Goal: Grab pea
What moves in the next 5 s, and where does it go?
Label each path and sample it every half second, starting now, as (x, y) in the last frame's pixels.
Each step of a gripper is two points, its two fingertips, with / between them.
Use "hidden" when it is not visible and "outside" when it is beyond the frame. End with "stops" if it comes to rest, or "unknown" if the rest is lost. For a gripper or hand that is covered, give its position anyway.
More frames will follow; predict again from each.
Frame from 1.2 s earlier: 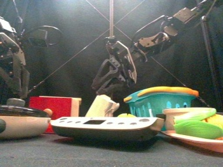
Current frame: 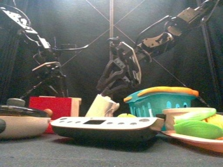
left gripper: (61, 102)/(66, 101) (61, 110)/(68, 109) (63, 113)/(70, 112) (64, 115)/(71, 113) (65, 113)/(71, 112) (65, 112)/(71, 110) (65, 114)/(72, 112) (66, 116)/(72, 115) (64, 112)/(70, 110) (62, 109)/(68, 107) (61, 109)/(67, 108)
right gripper: (97, 90)/(102, 96) (98, 91)/(103, 97) (99, 93)/(104, 98) stops

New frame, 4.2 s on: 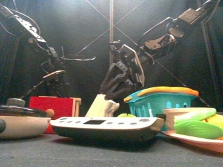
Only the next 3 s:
red-fronted wooden drawer: (54, 115) (54, 115) (54, 115) (52, 115) (50, 115) stops
left gripper: (62, 108)/(68, 107) (61, 109)/(68, 108) (61, 110)/(67, 108) (59, 113)/(66, 111) (59, 117)/(65, 116) (60, 114)/(66, 113) (60, 103)/(66, 102)

